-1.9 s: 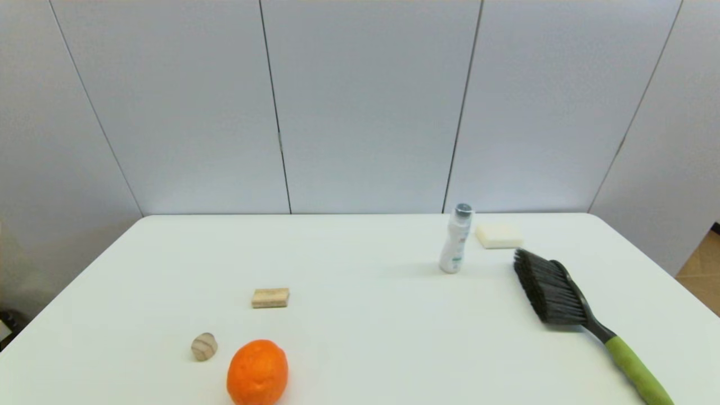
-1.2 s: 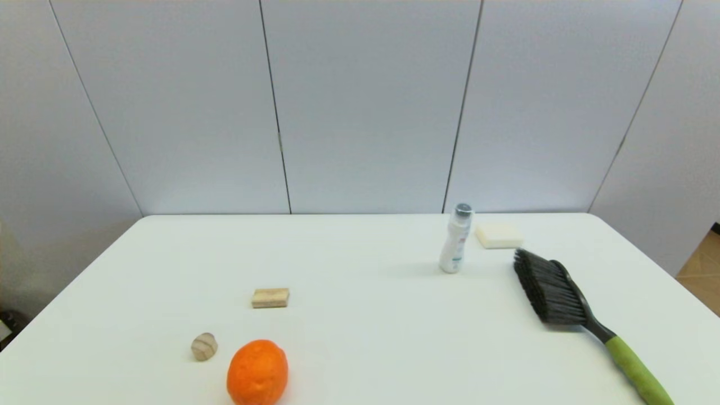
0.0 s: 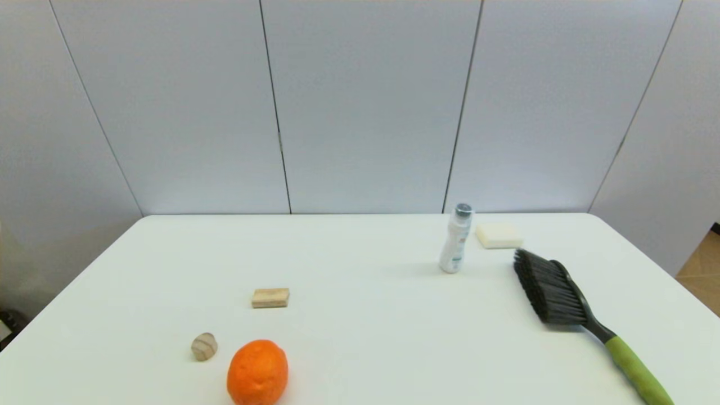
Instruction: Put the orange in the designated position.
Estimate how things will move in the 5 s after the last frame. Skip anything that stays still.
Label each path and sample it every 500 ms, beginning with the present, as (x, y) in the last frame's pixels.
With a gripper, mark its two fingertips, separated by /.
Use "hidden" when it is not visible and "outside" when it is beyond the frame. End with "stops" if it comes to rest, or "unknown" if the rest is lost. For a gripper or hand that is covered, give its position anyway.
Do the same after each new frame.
robot's left gripper: outside (2, 339)/(82, 379) (145, 293)/(184, 354) (224, 307)/(253, 371) (268, 326)/(294, 391) (262, 344)/outside (248, 353)/outside (252, 350)/outside (258, 348)/outside (259, 354)/(282, 403) (261, 354)/(280, 394)

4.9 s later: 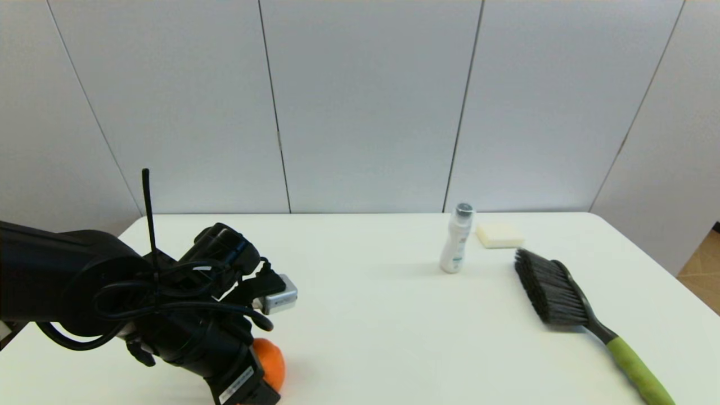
orange: (255, 370) (263, 302) (286, 237) (299, 262) (311, 284) stops
robot's left gripper: (261, 356)/(280, 397) (262, 285)/(285, 317) (285, 228)/(310, 252) (304, 254)/(327, 278) (310, 276)/(331, 300) (310, 278)/(331, 302) (307, 275)/(328, 299) (307, 276)/(328, 300) (305, 273)/(331, 302) (305, 262)/(334, 295) (287, 237)/(321, 272)

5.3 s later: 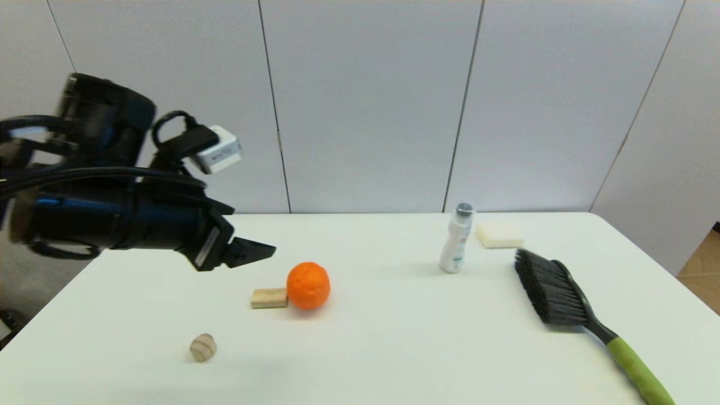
robot's left gripper: (236, 211)/(277, 251) (80, 255)/(138, 314) outside/(53, 402) outside outside outside outside stops

